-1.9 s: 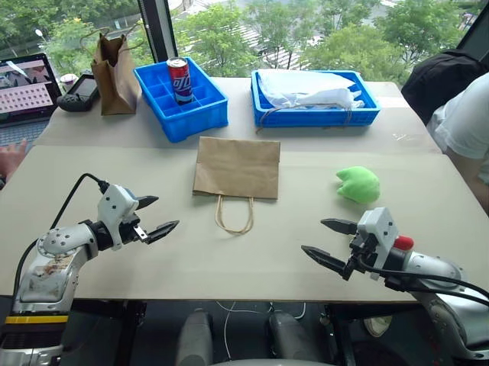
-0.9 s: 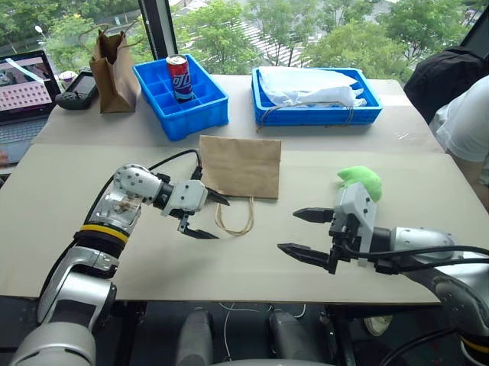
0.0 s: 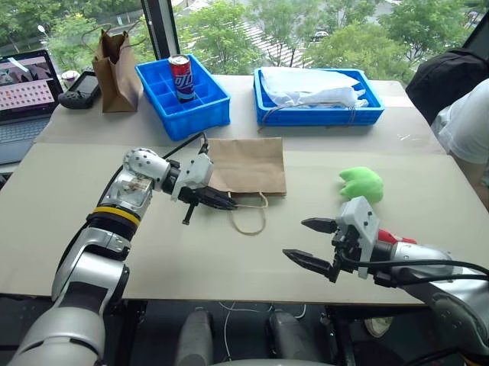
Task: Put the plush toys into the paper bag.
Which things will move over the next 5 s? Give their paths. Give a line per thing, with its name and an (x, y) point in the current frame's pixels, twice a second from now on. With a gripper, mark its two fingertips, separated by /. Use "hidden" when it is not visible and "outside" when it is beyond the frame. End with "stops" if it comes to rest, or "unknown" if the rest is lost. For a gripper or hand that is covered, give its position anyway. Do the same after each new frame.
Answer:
brown paper bag: (244, 167) (261, 188) (261, 191) (260, 195) (261, 183) (259, 178) (260, 180) (269, 176) (268, 169) (264, 152) (273, 169)
left gripper: (237, 204)/(237, 208) (269, 197)/(269, 201) (279, 181)/(279, 184) (288, 165)/(288, 168) (290, 107)/(290, 109) (291, 103)/(291, 106) (279, 123)/(279, 126) (288, 130)/(288, 133) (271, 104)/(271, 107) (268, 80)/(268, 84) (277, 151)/(277, 154)
right gripper: (301, 223)/(283, 251) (293, 222)/(279, 233) (282, 216)/(273, 224) (272, 210)/(266, 216) (264, 210)/(261, 217) (268, 210)/(264, 215) (293, 203)/(286, 209) (377, 171)/(351, 185) (406, 182)/(373, 198) (397, 191)/(364, 207) (406, 209)/(374, 226)

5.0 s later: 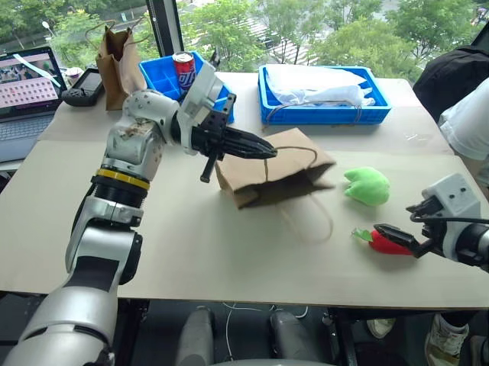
brown paper bag: (273, 169) (280, 179) (281, 180) (281, 182) (273, 184) (267, 186) stops
red carrot plush toy: (390, 242) (389, 242) (379, 222) (335, 214) (300, 201) (288, 202) (278, 207) (277, 207) (276, 206) (274, 204) hidden
green plush toy: (368, 186) (368, 186) (368, 186) (368, 186) (368, 186) (368, 186) (368, 186) (366, 183) (368, 180) (325, 193) (289, 202)
left gripper: (277, 151)/(277, 154) (289, 166)/(289, 169) (288, 164)/(288, 167) (296, 158)/(296, 161) (315, 153)/(315, 156) (309, 148)/(309, 151) (299, 144)/(299, 146) (296, 143)/(296, 145) (293, 140)/(293, 143) (300, 135)/(300, 137) (313, 138)/(313, 140)
right gripper: (406, 209)/(374, 226) (397, 227)/(379, 245) (378, 216)/(372, 226) (331, 210)/(327, 218) (295, 197)/(292, 203) (288, 194)/(283, 201) (294, 194)/(282, 201) (335, 184)/(322, 193) (372, 181)/(364, 189) (331, 196)/(325, 202) (285, 200)/(280, 207)

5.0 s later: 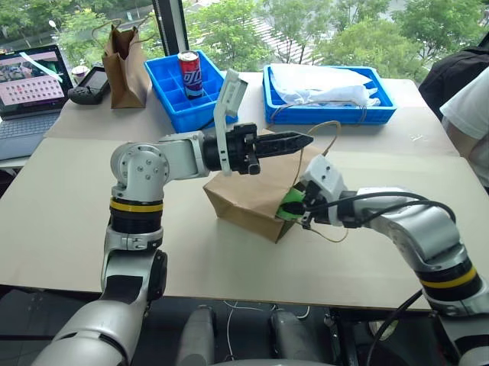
brown paper bag: (264, 187) (261, 177) (260, 178) (260, 179) (257, 179) (255, 176) (254, 174) (277, 183) (282, 186) (283, 186) (286, 186)
green plush toy: (289, 202) (278, 194) (278, 197) (280, 194) (278, 190) (277, 185) (276, 178) (284, 166) (288, 167) (290, 169) (292, 169)
left gripper: (313, 138)/(313, 140) (313, 140)/(313, 143) (307, 133)/(307, 136) (305, 132)/(305, 134) (299, 126)/(299, 129) (297, 125)/(297, 127) (289, 120)/(289, 122) (266, 101)/(266, 103) (269, 112)/(269, 114) (228, 130)/(235, 144) (217, 153)/(230, 177)
right gripper: (285, 200)/(280, 207) (281, 181)/(268, 197) (290, 176)/(272, 195) (349, 196)/(327, 202) (303, 227)/(298, 227) (311, 200)/(308, 201) (322, 176)/(319, 178) (304, 120)/(301, 122) (316, 125)/(313, 128) (349, 158)/(334, 166) (322, 191)/(311, 198)

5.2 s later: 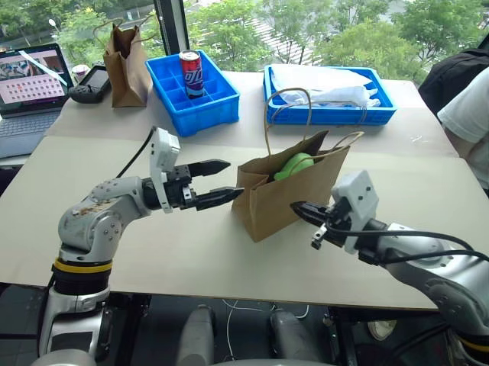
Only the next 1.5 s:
brown paper bag: (288, 187) (287, 187) (290, 183) (302, 200)
green plush toy: (294, 169) (293, 167) (297, 165) (312, 181)
left gripper: (231, 164)/(244, 189) (251, 175)/(264, 201) (252, 175)/(257, 183) (255, 181)/(255, 183)
right gripper: (293, 203)/(290, 206) (275, 190)/(272, 192) (302, 213)/(298, 215) (352, 245)/(349, 247)

